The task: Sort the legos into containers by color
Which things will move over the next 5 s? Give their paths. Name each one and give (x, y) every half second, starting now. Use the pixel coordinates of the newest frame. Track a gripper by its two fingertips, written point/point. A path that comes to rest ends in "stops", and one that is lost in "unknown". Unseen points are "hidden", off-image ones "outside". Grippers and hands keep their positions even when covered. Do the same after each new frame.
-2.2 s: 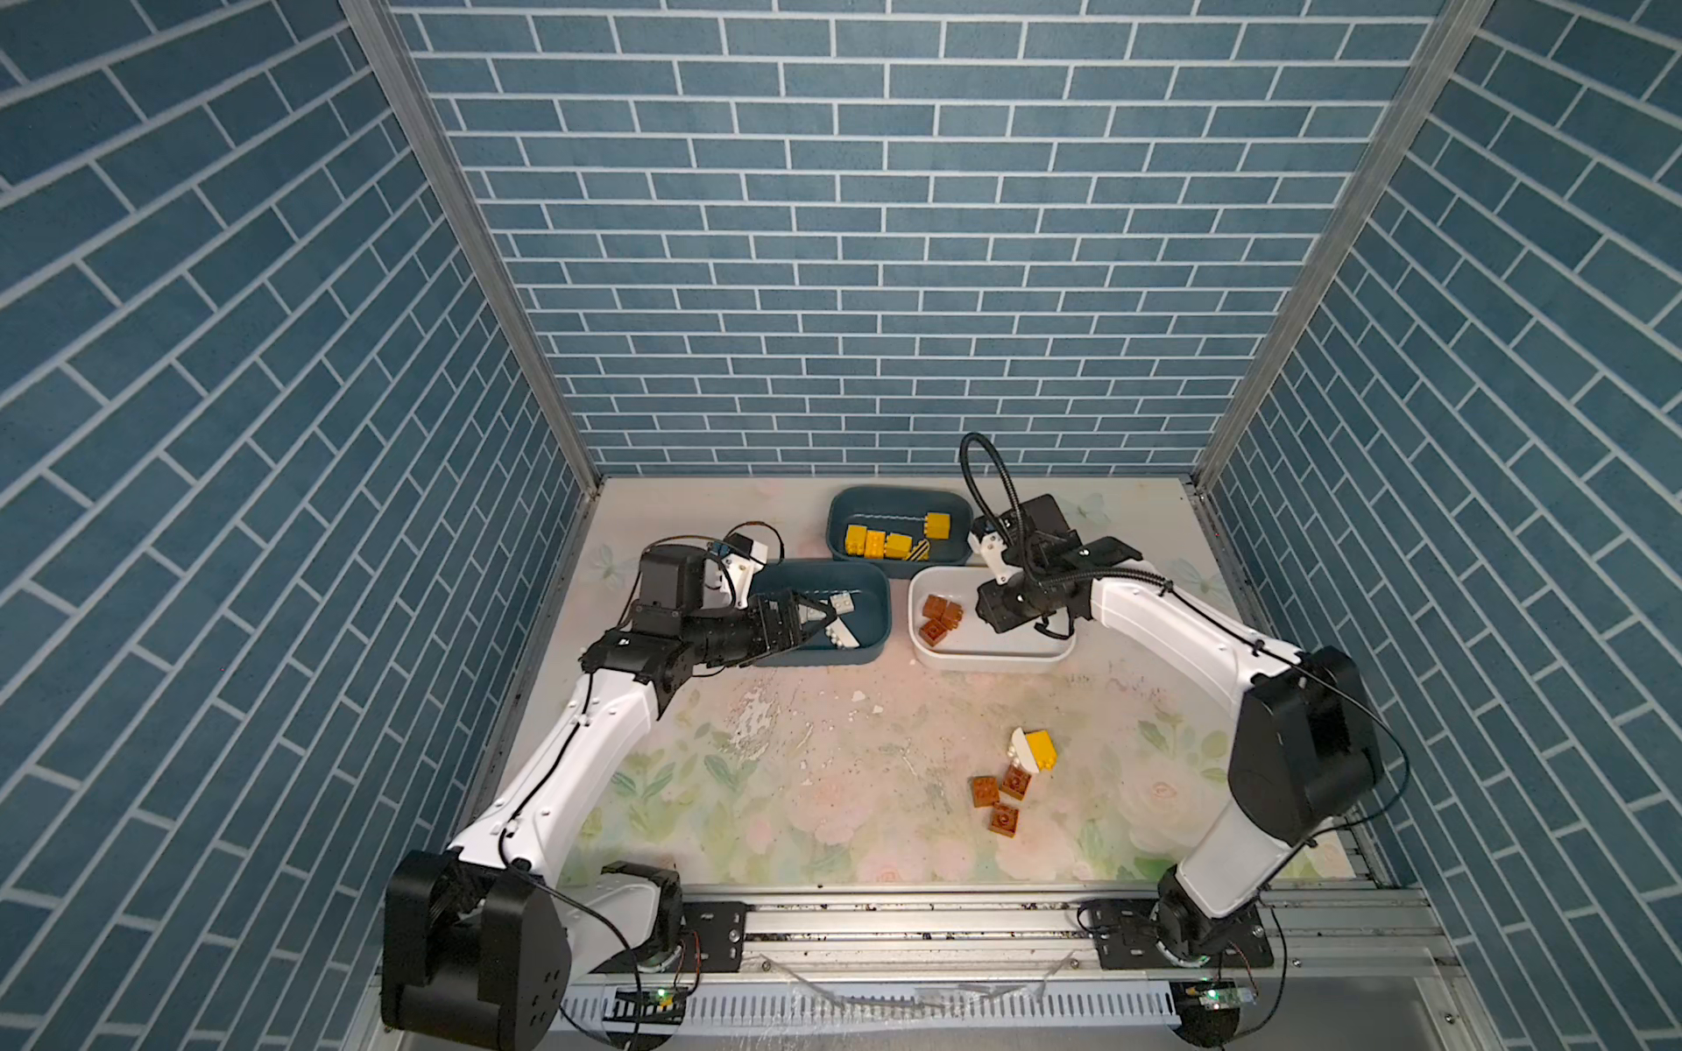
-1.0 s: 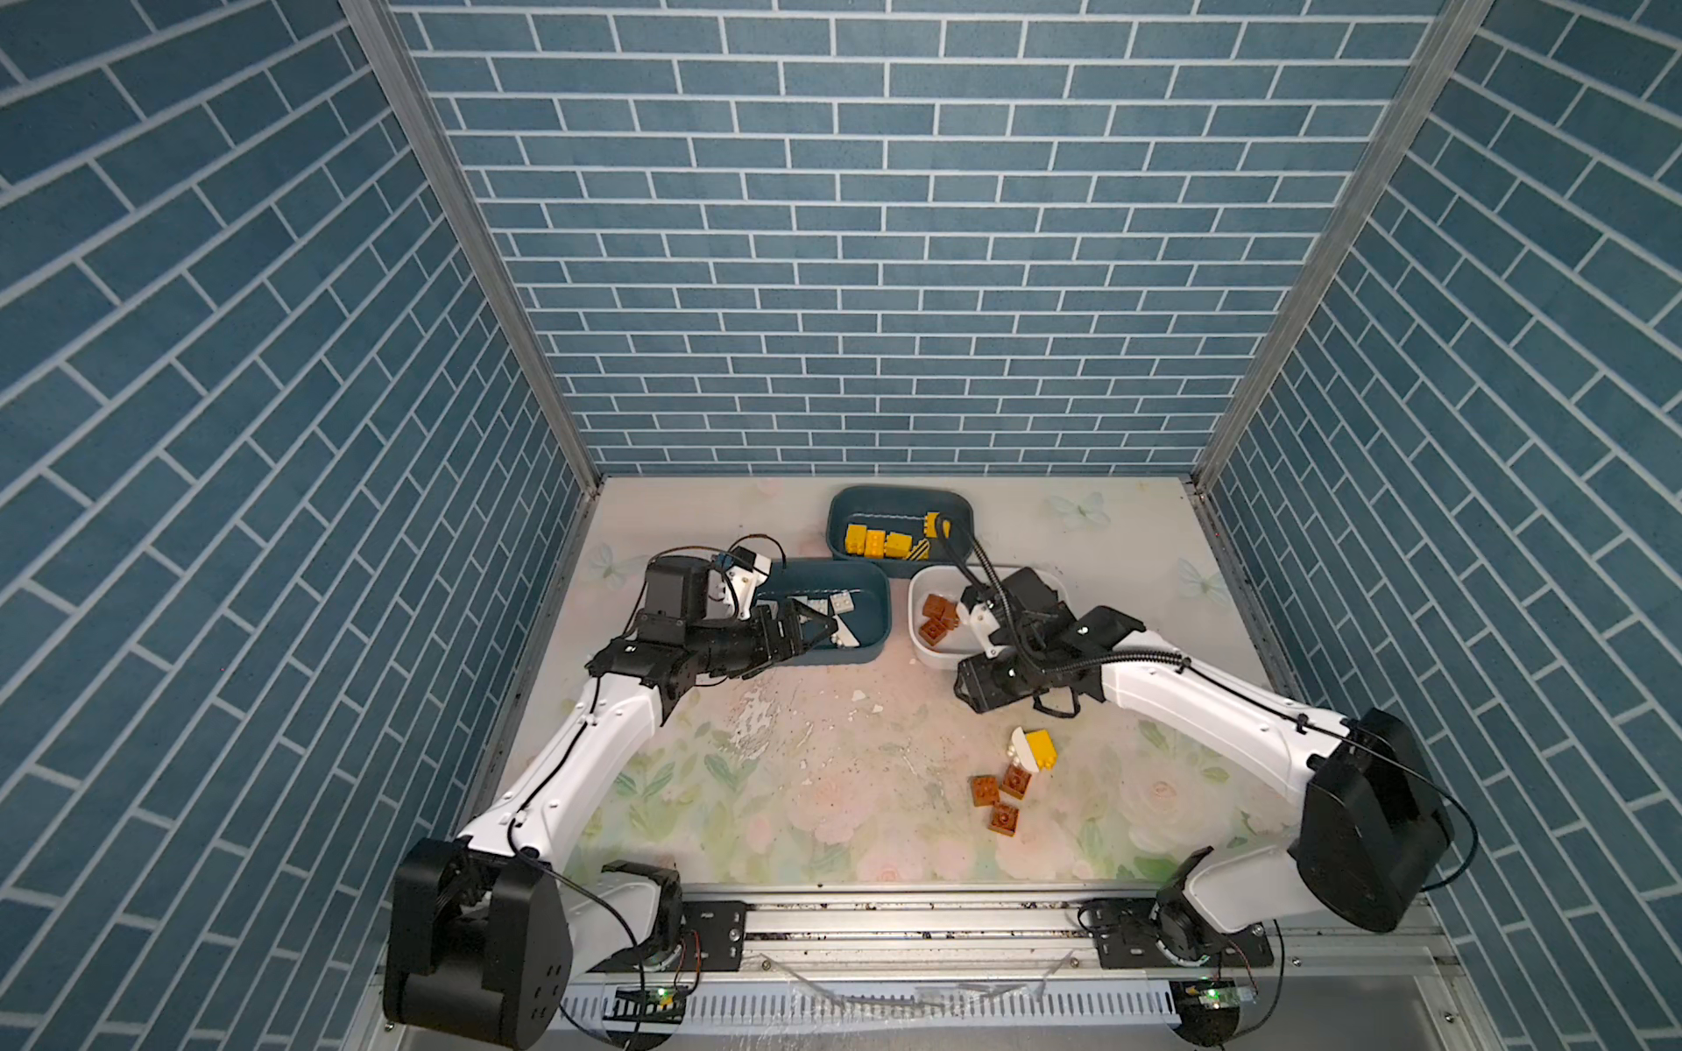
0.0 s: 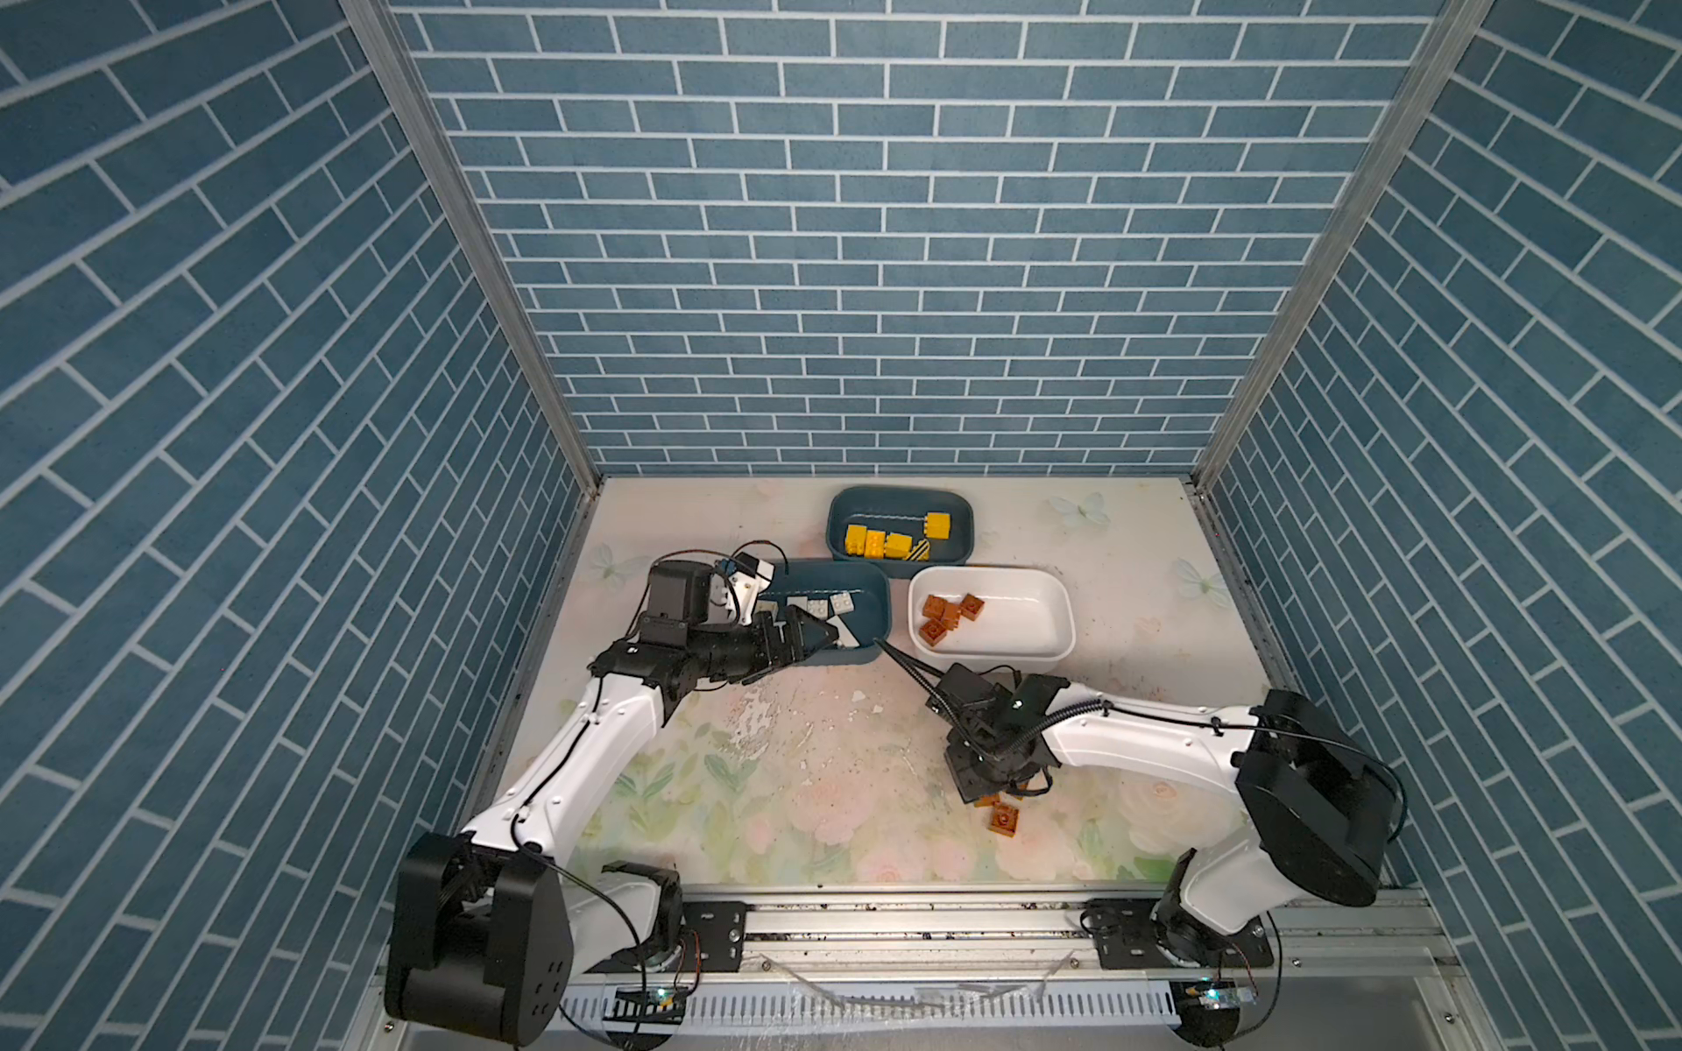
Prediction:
brown lego: (985, 791) hidden hidden hidden hidden hidden (970, 638) stops
robot's right gripper: (959, 784)/(992, 771) (970, 797)/(1000, 785) (975, 798)/(996, 790) (993, 679)/(1015, 677) (978, 619)/(997, 616) (961, 625)/(991, 621) (971, 717)/(1006, 711) (981, 819)/(1022, 815) (976, 815)/(1003, 813) (974, 758)/(997, 757) (995, 635)/(1016, 636)

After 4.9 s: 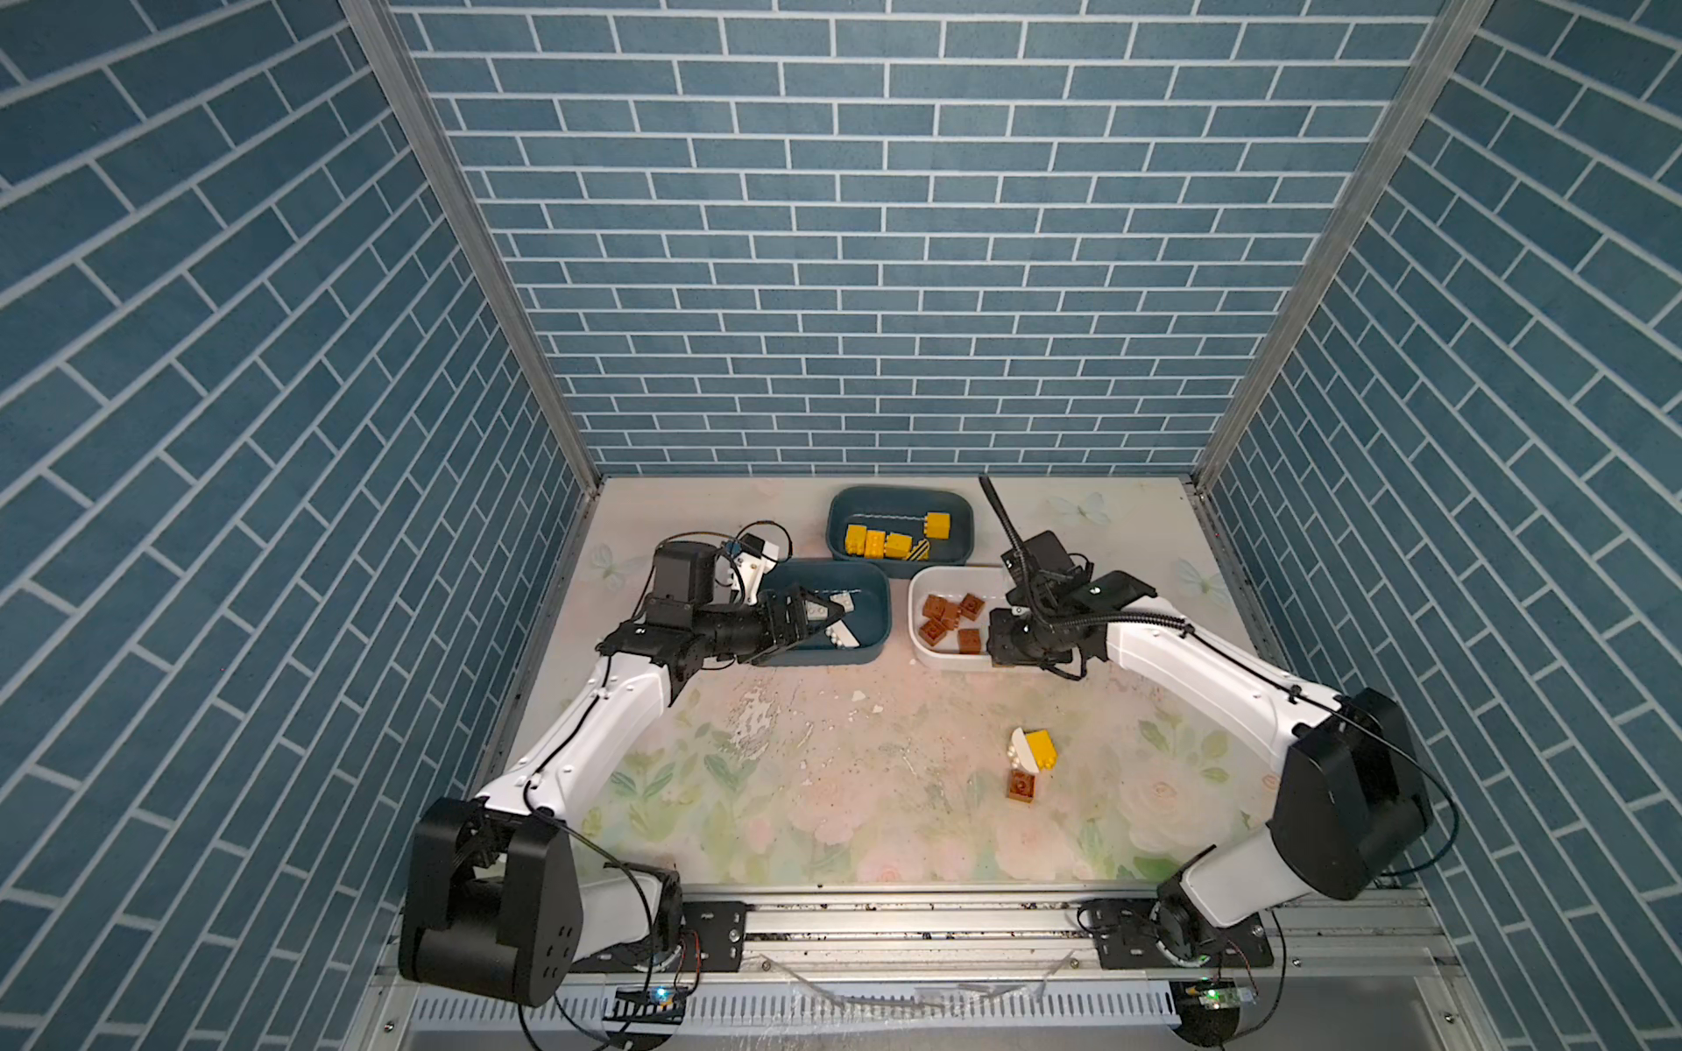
brown lego: (1020, 786) (1020, 786) (1020, 786) (1020, 786) hidden hidden hidden hidden (1007, 644) stops
robot's right gripper: (991, 648)/(1012, 648) (991, 610)/(1011, 610) (979, 629)/(1010, 630) (996, 750)/(1036, 750) (997, 787)/(1031, 786) (1007, 771)/(1031, 769) (1011, 631)/(1033, 631) (1001, 622)/(1022, 622) (993, 634)/(1025, 633) (989, 720)/(1024, 716) (1003, 754)/(1037, 750)

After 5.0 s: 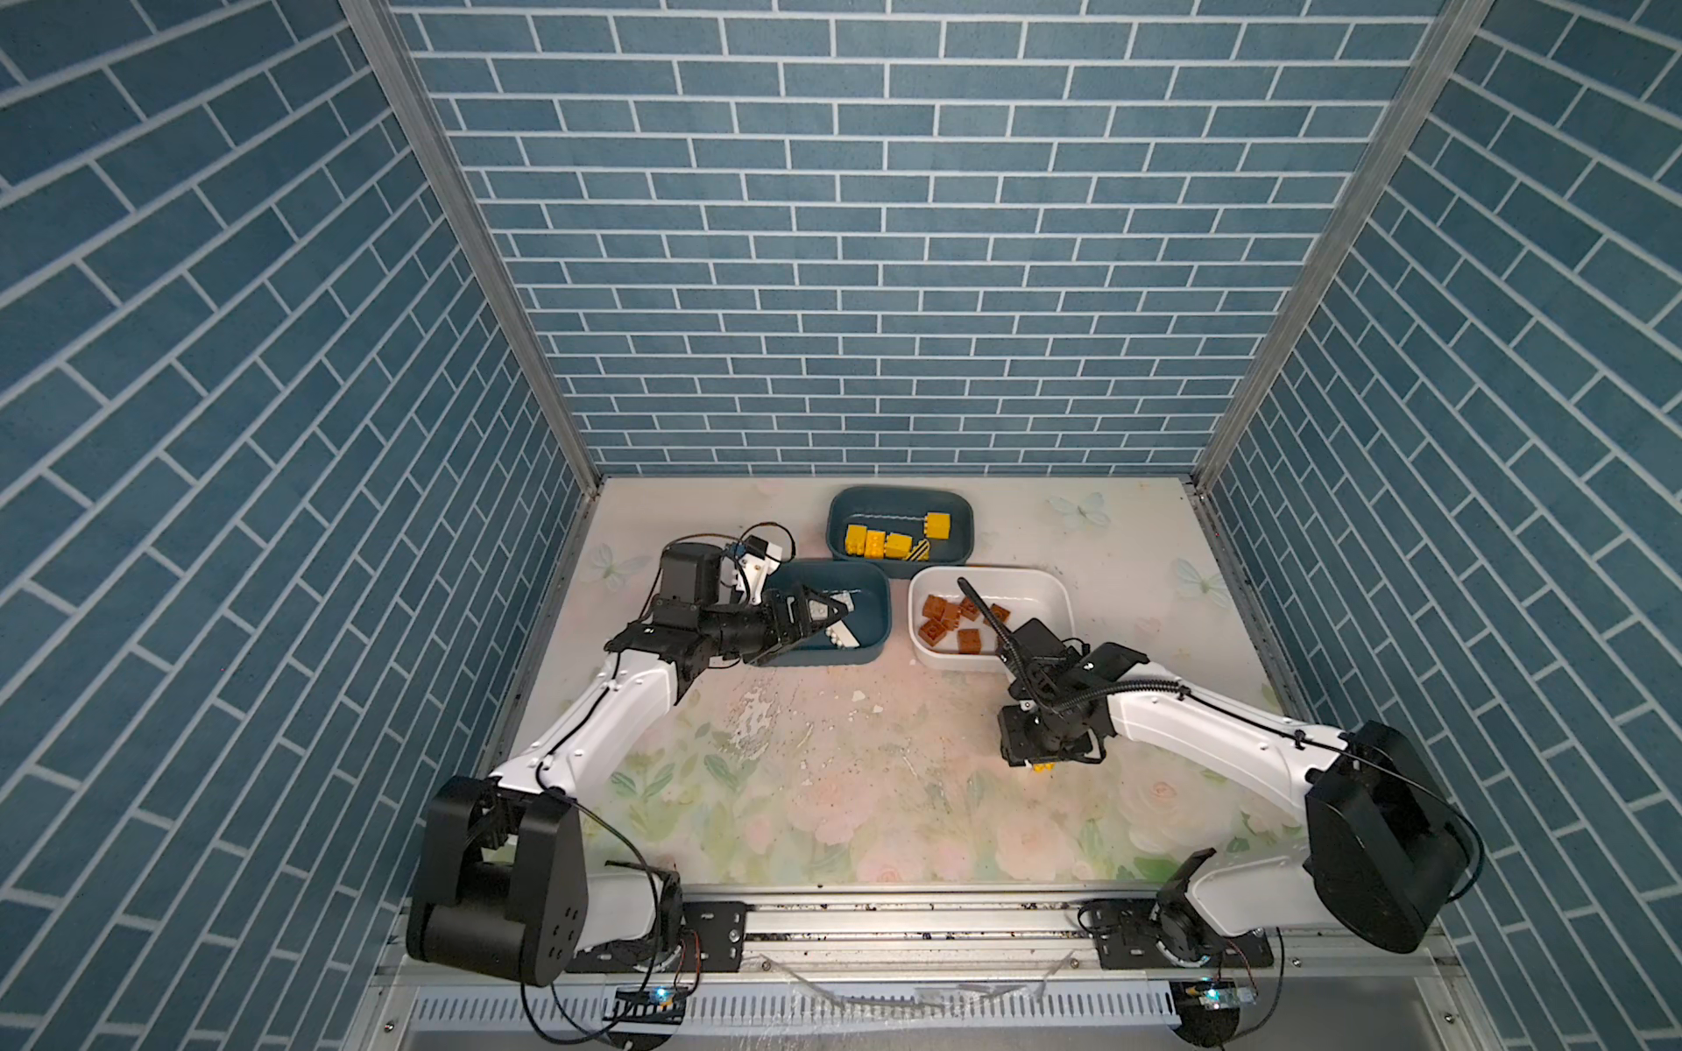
robot's right gripper: (1003, 754)/(1037, 751) (993, 757)/(1025, 753) (997, 761)/(1028, 757) (1001, 752)/(1021, 749) (988, 710)/(1004, 708) (875, 618)/(889, 617) (836, 590)/(862, 588) (899, 633)/(934, 626) (1015, 721)/(1057, 717) (1026, 744)/(1065, 741) (1032, 745)/(1054, 743)

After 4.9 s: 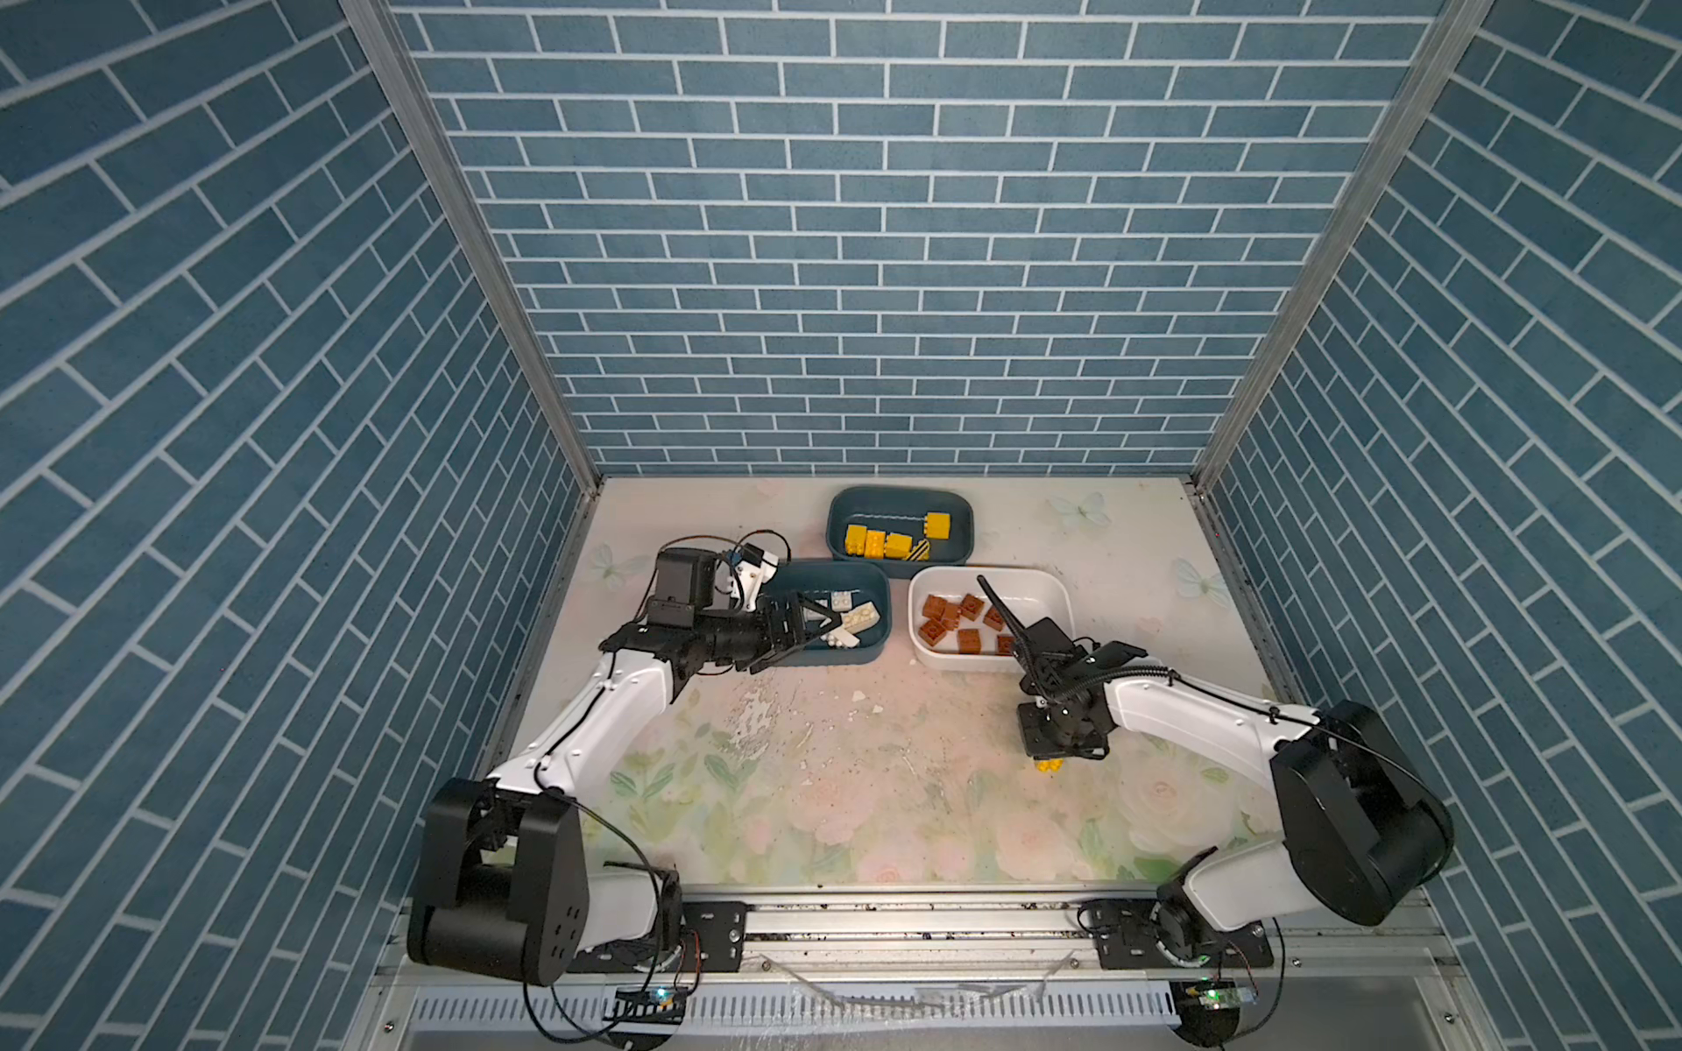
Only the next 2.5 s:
yellow lego: (1046, 751) (991, 636) (946, 541) stops
robot's left gripper: (805, 642)/(840, 620) (806, 640)/(840, 619) (807, 616)/(841, 596) (795, 601)/(834, 584) (676, 592)/(736, 588) (660, 618)/(719, 614)
robot's right gripper: (1033, 748)/(1055, 746) (979, 622)/(1000, 620) (939, 534)/(957, 533) (950, 540)/(991, 537) (1096, 608)/(1160, 615) (1130, 631)/(1193, 645)

